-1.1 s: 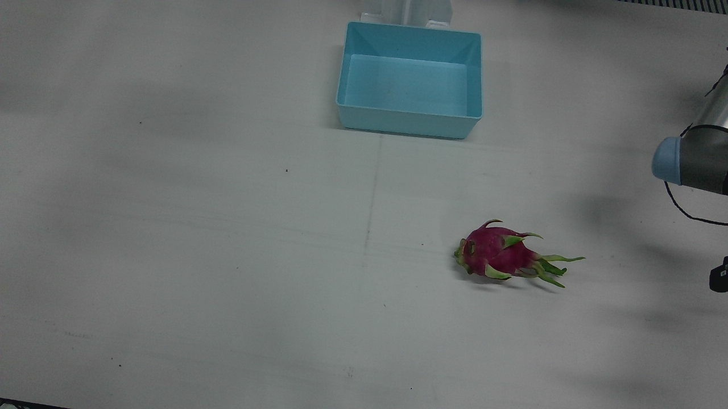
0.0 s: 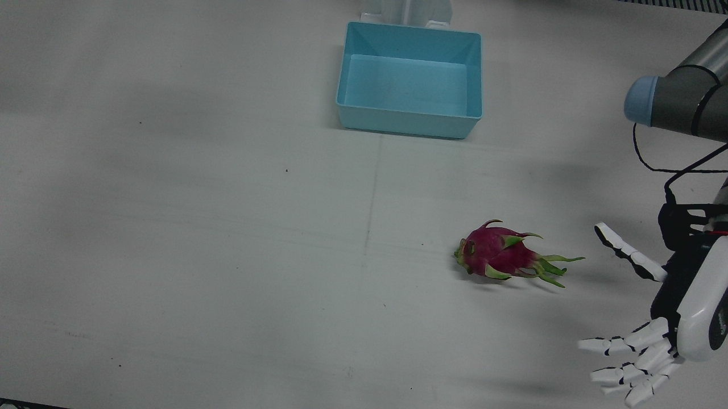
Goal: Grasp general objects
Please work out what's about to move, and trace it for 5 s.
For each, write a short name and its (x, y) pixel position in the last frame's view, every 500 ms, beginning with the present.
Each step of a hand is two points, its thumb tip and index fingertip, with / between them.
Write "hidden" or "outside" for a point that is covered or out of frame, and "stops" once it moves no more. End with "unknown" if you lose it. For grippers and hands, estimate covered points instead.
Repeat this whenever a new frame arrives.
pink dragon fruit: (503, 253) (503, 253) (503, 253) (503, 253) (503, 253) (502, 252) (498, 248) (493, 244) (489, 239) (482, 226) (477, 193)
white five-fingered robot hand: (598, 226)/(579, 344) (564, 221)/(545, 327) (530, 216)/(512, 310) (501, 212)/(483, 296) (501, 218)/(486, 297) (500, 221)/(489, 296) (495, 215)/(493, 285) (490, 208)/(496, 274) (484, 203)/(499, 264) (479, 197)/(497, 250) (477, 160)/(492, 220)

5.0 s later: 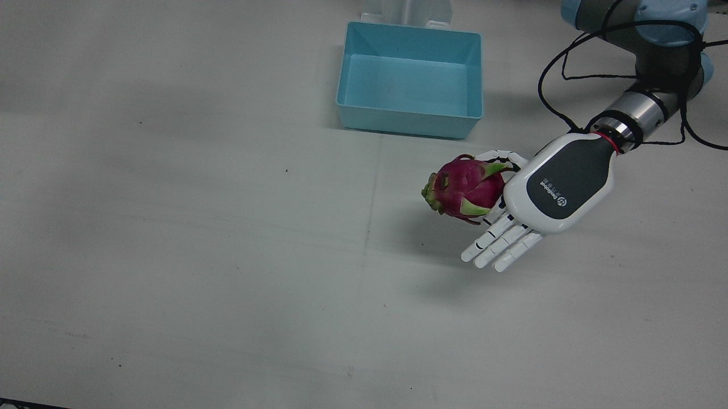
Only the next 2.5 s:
pink dragon fruit: (477, 191) (468, 145) (460, 100) (430, 50) (400, 28) (394, 33)
white five-fingered robot hand: (477, 158)/(491, 218) (475, 113)/(479, 172) (473, 68)/(467, 125) (451, 23)/(435, 75) (422, 5)/(403, 53) (412, 9)/(395, 58)

